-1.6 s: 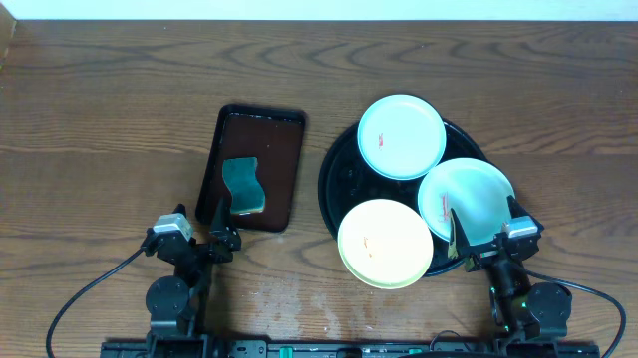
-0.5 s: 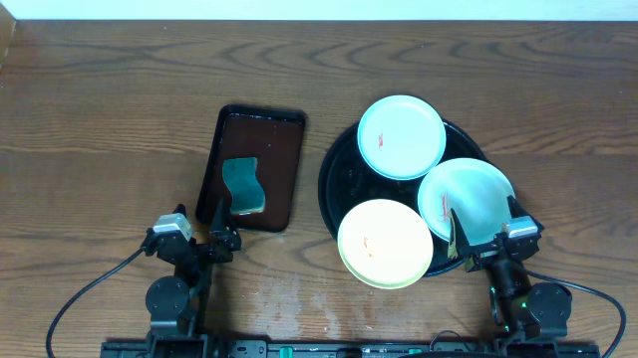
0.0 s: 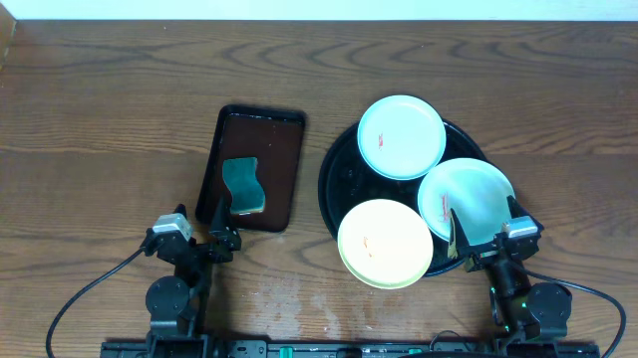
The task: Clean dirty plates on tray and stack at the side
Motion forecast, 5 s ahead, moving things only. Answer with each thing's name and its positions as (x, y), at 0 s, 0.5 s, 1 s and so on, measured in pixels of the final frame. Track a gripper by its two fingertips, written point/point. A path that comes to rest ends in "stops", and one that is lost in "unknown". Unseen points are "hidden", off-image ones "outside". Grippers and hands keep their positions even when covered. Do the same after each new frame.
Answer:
yellow plate: (385, 244) (385, 244) (385, 244) (385, 244) (385, 244) (385, 244) (385, 244) (385, 244) (385, 244) (383, 240) (379, 231)
robot's left gripper: (182, 207)/(221, 200) (192, 203)/(230, 200) (184, 187)/(227, 177) (213, 188)/(247, 178) (239, 190)/(249, 188) (230, 186)/(253, 181) (244, 191)/(246, 191) (237, 185)/(240, 185) (232, 170)/(235, 169) (234, 184)/(237, 183) (236, 185)/(239, 184)
robot's right gripper: (453, 210)/(506, 199) (444, 214)/(493, 200) (448, 196)/(497, 189) (432, 168)/(471, 169) (430, 168)/(468, 169) (430, 168)/(468, 171) (430, 175)/(467, 178) (429, 198)/(461, 199) (424, 177)/(452, 178) (415, 234)/(434, 236) (425, 245)/(426, 246)

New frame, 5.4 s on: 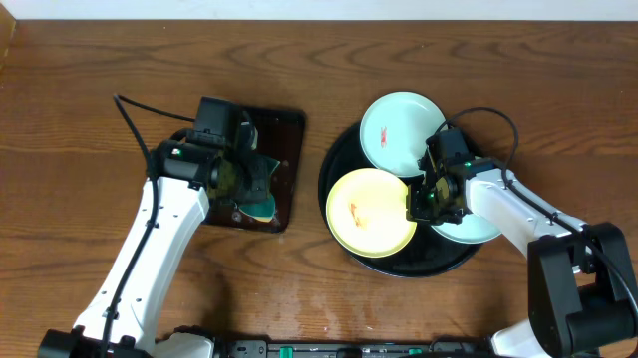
green and yellow sponge: (259, 191) (306, 192) (331, 196) (341, 201) (353, 205) (374, 208) (395, 211) (368, 204) (335, 198) (277, 195) (245, 193)
yellow plate: (371, 212) (376, 213) (378, 214) (379, 213) (379, 213) (382, 213) (385, 213) (385, 212) (385, 211) (385, 211) (400, 197)
pale mint plate: (466, 200) (468, 190) (469, 186) (470, 186) (471, 186) (473, 184) stops
robot's left gripper: (255, 187)/(258, 187) (299, 178)/(301, 178) (354, 203)/(357, 203) (367, 214)/(369, 214) (341, 203)/(344, 203) (376, 199)/(378, 199) (401, 213)/(403, 213) (371, 213)/(373, 213) (328, 192)/(330, 192) (246, 171)/(250, 170) (232, 181)/(263, 173)
robot's right gripper: (415, 215)/(415, 215) (421, 215)/(421, 215) (424, 214)/(424, 214) (424, 214)/(424, 214) (423, 214)/(423, 214) (426, 213)/(426, 213) (429, 212)/(429, 212) (429, 211)/(429, 211) (429, 212)/(429, 212) (428, 212)/(428, 212) (454, 195)/(454, 195)

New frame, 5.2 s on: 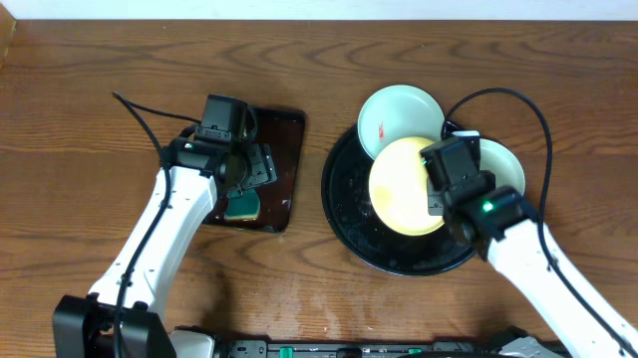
yellow plate: (412, 186) (401, 171) (399, 166) (399, 166) (399, 166) (400, 166) (437, 159) (532, 157) (586, 176) (578, 182) (575, 184)
robot's right gripper: (459, 181)/(459, 181) (445, 166)/(445, 166) (430, 171)/(430, 171) (432, 171)/(432, 171) (432, 171)/(432, 171) (432, 170)/(432, 170) (472, 163)/(472, 163) (601, 179)/(601, 179) (622, 215)/(622, 215) (583, 160)/(600, 178) (517, 176)/(540, 187)

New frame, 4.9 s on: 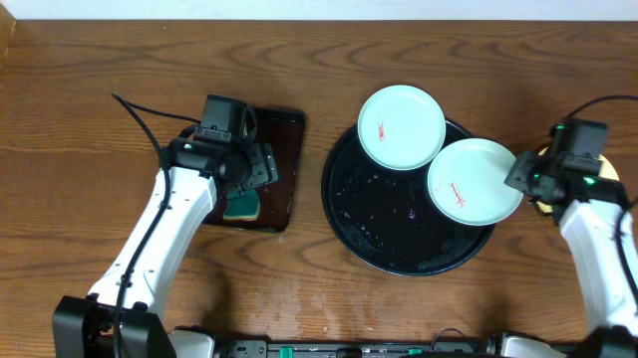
green and yellow sponge: (242, 193) (242, 193) (242, 193) (243, 193) (244, 194) (251, 194) (295, 191) (339, 189) (390, 218) (373, 206) (387, 196)
pale mint plate: (477, 181) (473, 182) (450, 196) (413, 219) (413, 219) (413, 219) (411, 217) (408, 215) (404, 213) (400, 211) (399, 209)
pale mint plate: (402, 127) (402, 127) (402, 127) (402, 127) (402, 127) (402, 127) (403, 127) (404, 126) (406, 126) (412, 125) (417, 124)
robot's left gripper: (232, 177)/(270, 168) (231, 177)/(270, 168) (232, 177)/(270, 168) (231, 180)/(270, 170) (218, 185)/(252, 176) (241, 197)/(243, 196) (244, 177)/(246, 177) (332, 186)/(335, 186) (393, 222)/(395, 222) (357, 204)/(360, 204) (387, 198)/(389, 197)
robot's right gripper: (517, 169)/(541, 180) (521, 197)/(521, 197) (485, 198)/(485, 198) (453, 209)/(469, 214) (456, 190)/(472, 190) (456, 192)/(471, 193) (452, 204)/(466, 204) (450, 209)/(450, 209) (447, 210)/(447, 210) stops

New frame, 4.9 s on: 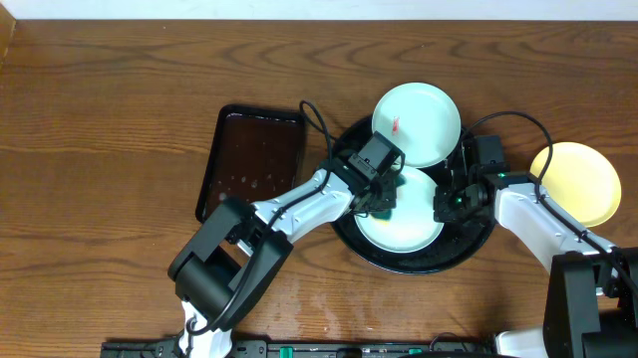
green and yellow sponge: (385, 196) (395, 198) (374, 195) (392, 194) (415, 205) (393, 207) (352, 183) (314, 171) (292, 177) (270, 183) (257, 187)
pale mint plate: (399, 209) (403, 209) (403, 209) (402, 207) (404, 206) (402, 206) (401, 205) (403, 202) (409, 196) (414, 189) (416, 183)
robot's left gripper: (382, 197)/(385, 197) (399, 200)/(402, 200) (359, 199)/(362, 199) (386, 188)/(389, 188) (422, 214)/(425, 215) (384, 212)/(387, 213) (348, 172)/(351, 173) (261, 163)/(264, 162) (241, 186)/(268, 178) (229, 170)/(268, 159) (228, 170)/(268, 159)
robot's right gripper: (443, 210)/(443, 210) (446, 208)/(446, 208) (445, 208)/(445, 208) (446, 207)/(446, 207) (447, 204)/(447, 204) (445, 204)/(445, 204) (445, 204)/(445, 204) (445, 205)/(445, 205) (446, 209)/(446, 209) (456, 189)/(456, 189) (463, 176)/(463, 176)

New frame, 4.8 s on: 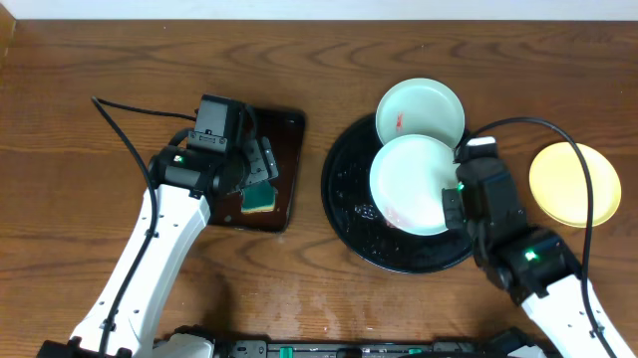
pale mint plate: (418, 185) (413, 181) (411, 178) (414, 178) (415, 178) (417, 177) (421, 174) (490, 169) (544, 171) (572, 180) (577, 182)
robot's right gripper: (468, 179)/(468, 179) (448, 181)/(448, 181) (450, 181)/(450, 181) (452, 181)/(452, 181) (452, 181)/(452, 181) (451, 180)/(451, 180) (454, 172)/(454, 172) (531, 175)/(531, 175) (619, 215)/(619, 215) (560, 161)/(567, 169) (442, 132)/(467, 132)

